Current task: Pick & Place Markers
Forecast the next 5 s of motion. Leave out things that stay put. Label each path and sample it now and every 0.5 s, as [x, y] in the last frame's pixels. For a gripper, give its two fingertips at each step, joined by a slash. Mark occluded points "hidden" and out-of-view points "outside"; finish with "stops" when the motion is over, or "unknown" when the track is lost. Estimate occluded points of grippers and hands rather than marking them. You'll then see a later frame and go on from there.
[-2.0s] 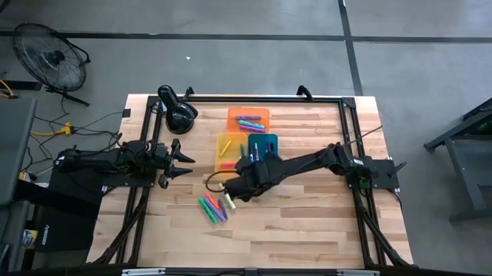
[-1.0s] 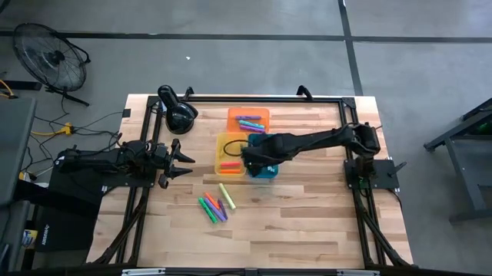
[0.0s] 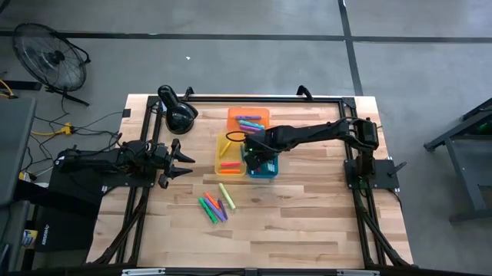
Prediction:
right gripper: [252, 159]/[261, 158] [248, 163]/[258, 161] [239, 177]/[248, 175] [231, 192]/[239, 189] [225, 195]/[234, 191] [221, 197]/[229, 193] [222, 199]/[230, 194] [223, 199]/[230, 194] [224, 199]/[230, 195] [227, 202]/[232, 199] [237, 189]/[241, 186]

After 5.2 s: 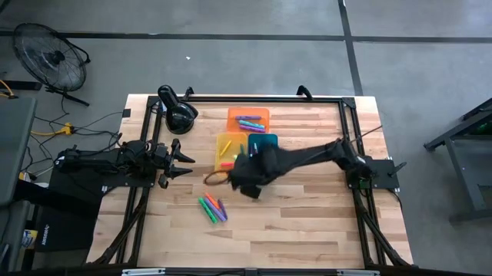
pale yellow highlighter: hidden hidden hidden hidden hidden [249, 119] [249, 120] [250, 120] [250, 123] [251, 132] [251, 132]
right gripper: [243, 179]/[246, 176] [246, 148]/[247, 143] [248, 119]/[248, 114] [249, 116]/[250, 111] [248, 119]/[249, 115] [248, 121]/[249, 116] [249, 122]/[249, 118] [249, 123]/[250, 118] [248, 123]/[251, 117] [245, 122]/[250, 114] [241, 133]/[246, 126]

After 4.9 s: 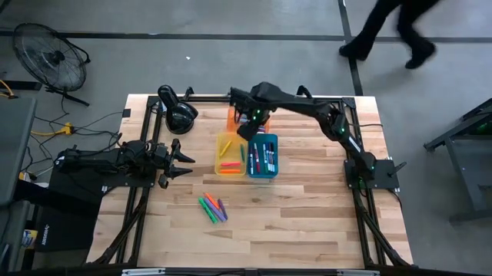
right gripper: [243, 126]/[248, 118] [234, 163]/[239, 156] [224, 194]/[230, 187] [220, 199]/[227, 193] [217, 205]/[226, 201] [217, 209]/[226, 206] stops

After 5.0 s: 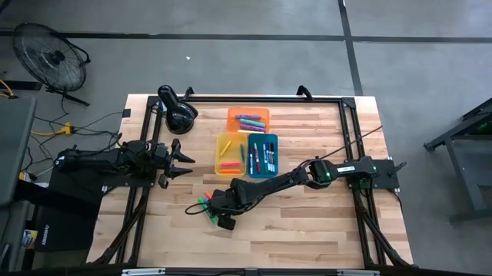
right gripper: [220, 209]/[224, 205] [221, 209]/[226, 205] [224, 205]/[228, 202] [232, 188]/[235, 184] [230, 164]/[232, 160] [229, 160]/[230, 156] [229, 162]/[230, 158] [229, 163]/[230, 159] [230, 165]/[230, 157] [230, 169]/[231, 158] [227, 187]/[229, 176]

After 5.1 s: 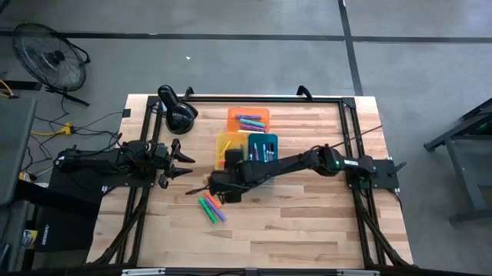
right gripper: [226, 192]/[228, 181] [217, 201]/[222, 192] [214, 208]/[221, 199] [214, 209]/[221, 201] [216, 209]/[220, 200] [216, 208]/[217, 196] [215, 206]/[215, 192] [213, 203]/[214, 187] [213, 203]/[214, 187] [214, 201]/[214, 188] [214, 199]/[214, 190]

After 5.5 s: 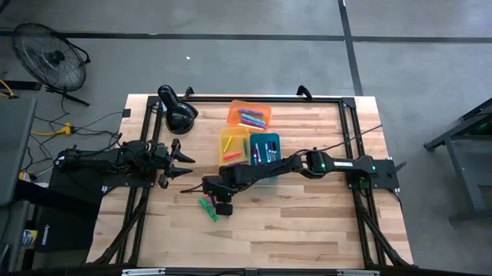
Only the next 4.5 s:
right gripper: [215, 196]/[214, 191] [216, 197]/[215, 192] [217, 198]/[216, 193] [218, 198]/[217, 194] [221, 193]/[220, 188] [226, 181]/[226, 176] [231, 171]/[230, 166] [234, 161]/[233, 156] [232, 157]/[231, 153] [231, 156]/[231, 152]

